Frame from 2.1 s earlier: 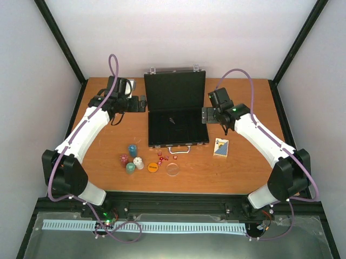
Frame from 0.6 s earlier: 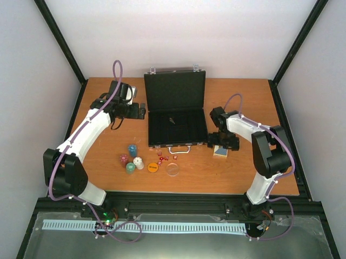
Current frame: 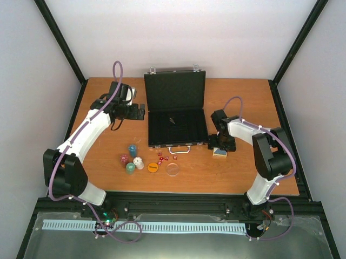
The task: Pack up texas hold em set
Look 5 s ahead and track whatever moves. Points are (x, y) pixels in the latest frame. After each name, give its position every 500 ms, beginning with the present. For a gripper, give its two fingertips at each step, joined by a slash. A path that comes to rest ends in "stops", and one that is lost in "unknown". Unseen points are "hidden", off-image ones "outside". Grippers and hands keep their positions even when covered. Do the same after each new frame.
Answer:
boxed deck of playing cards: (220, 147) (222, 145) (219, 119) (193, 116) (179, 122) (175, 129) (174, 133) stops
robot's left gripper: (126, 111)/(145, 113) (125, 112)/(144, 113) (124, 114)/(143, 115) (121, 116)/(141, 117) (118, 119)/(138, 119) (114, 117)/(135, 117) (114, 117)/(135, 117) (114, 119)/(135, 119) (113, 120)/(134, 120) stops
robot's right gripper: (212, 149)/(227, 150) (216, 148)/(229, 150) (213, 116)/(226, 121) (183, 110)/(194, 118) (178, 116)/(186, 125) (172, 123)/(180, 133) (171, 125)/(179, 138) (168, 125)/(180, 139) (160, 116)/(179, 121) (159, 121)/(176, 121) (156, 124)/(173, 122)

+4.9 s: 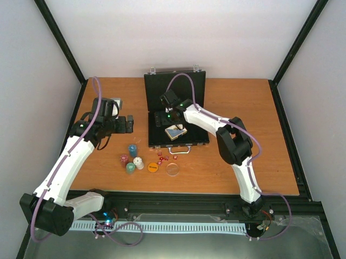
robot's right gripper: (157, 123)/(174, 121) (163, 133)/(180, 130) (166, 129)/(183, 125) (172, 136)/(189, 130) (173, 134)/(190, 127) (166, 132)/(183, 126) (171, 136)/(187, 128) (166, 136)/(182, 128) (167, 136)/(184, 128) (171, 157)/(182, 150) (172, 161)/(181, 156)

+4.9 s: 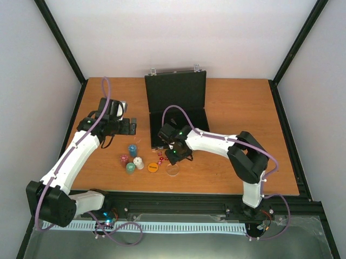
robot's right gripper: (172, 161)/(181, 156) (173, 161)/(180, 157) (174, 159)/(177, 157) (169, 138)/(172, 136) (178, 127)/(180, 126) (176, 127)/(179, 127) (176, 126)/(179, 125) (176, 127)/(184, 126) (171, 116)/(180, 115) (175, 120)/(183, 118) (175, 119)/(179, 118)

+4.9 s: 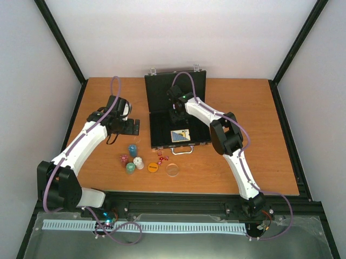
robot's right gripper: (174, 119)/(180, 118) (176, 119)/(177, 118) (180, 118)/(181, 118) (184, 126)/(186, 126) (185, 128)/(187, 128) (183, 129)/(188, 127) (174, 129)/(187, 125) (163, 156)/(174, 150) (162, 159)/(171, 153) (163, 162)/(171, 155) (167, 159)/(169, 157)

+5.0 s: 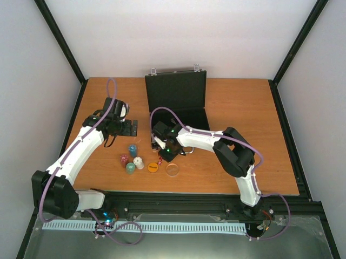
robot's right gripper: (167, 159)/(169, 157) (164, 147)/(166, 145) (180, 128)/(183, 127) (179, 125)/(182, 124) (179, 126)/(182, 125) (179, 126)/(182, 125) (179, 128)/(185, 126) (172, 126)/(181, 122) (158, 148)/(174, 138) (151, 166)/(163, 157) (152, 157)/(160, 151)

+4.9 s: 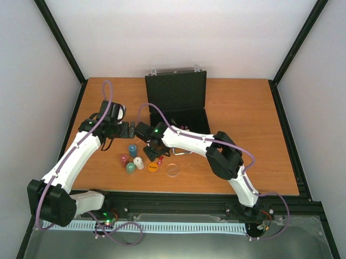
robot's right gripper: (151, 157)/(160, 152) (155, 155)/(162, 152) (158, 156)/(163, 154) (158, 156)/(160, 155) (158, 137)/(160, 136) (175, 127)/(177, 126) (175, 129)/(177, 128) (177, 129)/(179, 128) (177, 129)/(182, 127) (172, 128)/(180, 125) (153, 161)/(170, 151)

